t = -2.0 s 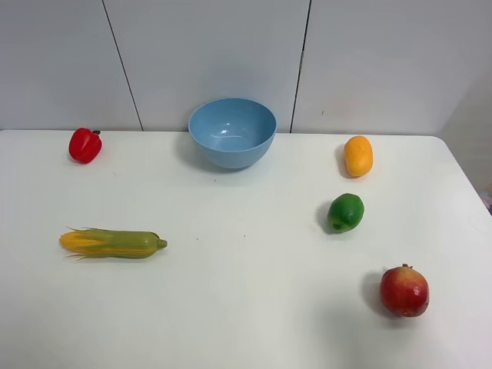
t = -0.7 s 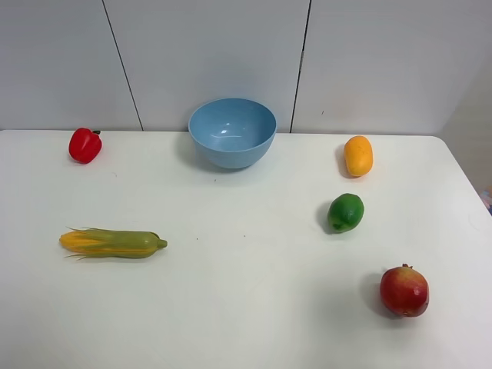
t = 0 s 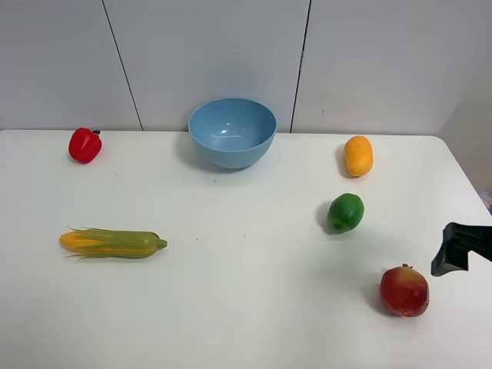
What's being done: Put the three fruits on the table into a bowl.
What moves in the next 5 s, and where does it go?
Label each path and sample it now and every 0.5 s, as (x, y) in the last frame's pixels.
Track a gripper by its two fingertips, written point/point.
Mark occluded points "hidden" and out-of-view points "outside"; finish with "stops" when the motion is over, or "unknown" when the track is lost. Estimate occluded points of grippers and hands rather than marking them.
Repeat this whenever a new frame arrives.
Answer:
red pomegranate: (404, 291) (404, 291) (404, 291) (404, 291) (399, 291) (403, 275) (425, 242) (422, 162) (305, 101) (253, 104) (235, 116)
black robot gripper: (433, 275)/(490, 294) (410, 277)/(475, 296) (387, 279)/(458, 297) (371, 286)/(438, 299) (367, 300)/(422, 306) (371, 283)/(427, 287) (387, 248)/(444, 253) (382, 172)/(436, 175) (277, 108)/(315, 108) (229, 113)/(261, 112) (235, 126)/(271, 121)

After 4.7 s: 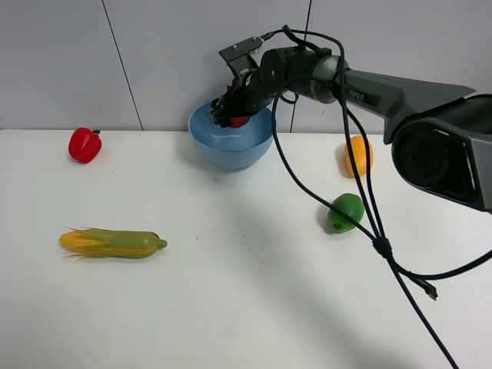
red pomegranate: (236, 110) (235, 120) (234, 131) (233, 141) (235, 141) stops
green lime: (346, 213) (346, 213) (346, 213) (346, 213) (346, 213) (346, 213) (346, 213) (342, 212) (323, 184) (290, 103) (243, 101)
black robot gripper: (213, 121)/(243, 120) (252, 130)/(292, 123) (291, 139)/(342, 125) (331, 148)/(391, 128) (373, 188)/(438, 188) (353, 197)/(411, 217) (334, 200)/(384, 227) (318, 198)/(362, 221) (303, 186)/(335, 198) (271, 114)/(300, 113) (226, 114)/(252, 110)

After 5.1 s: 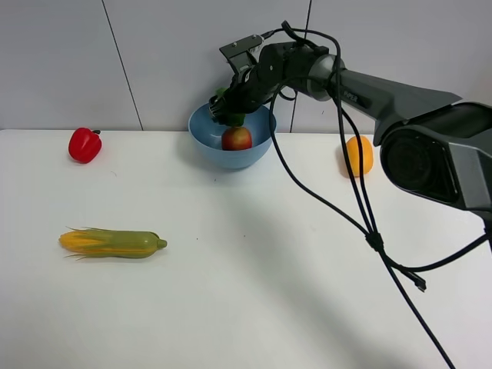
green lime: (230, 108) (222, 128) (218, 136) stops
orange-yellow mango: (358, 156) (358, 156) (358, 156) (358, 156) (358, 156) (358, 156) (358, 156) (358, 156) (359, 156) (354, 143) (315, 106)
black robot gripper: (214, 121)/(239, 116) (235, 114)/(280, 107) (273, 121)/(328, 116) (325, 138)/(384, 140) (377, 155)/(439, 164) (365, 152)/(421, 163) (355, 149)/(406, 162) (345, 149)/(393, 162) (340, 157)/(382, 169) (339, 148)/(369, 154) (301, 115)/(330, 117)

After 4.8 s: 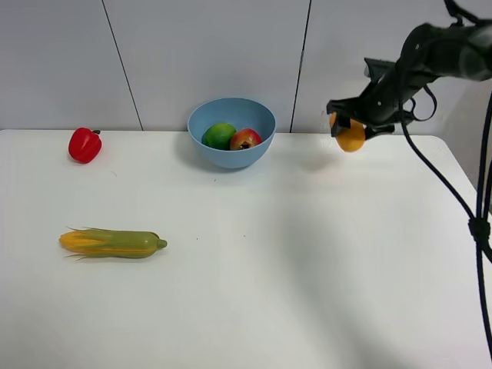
orange-yellow mango: (347, 129) (282, 83) (251, 103) (240, 116) (246, 123) (251, 128) stops
black robot gripper: (333, 136)/(364, 140) (268, 95)/(295, 95) (238, 114)/(263, 113) (222, 121)/(255, 119) (233, 97)/(278, 90) (262, 48)/(320, 38) (379, 58)/(457, 49) outside outside outside outside

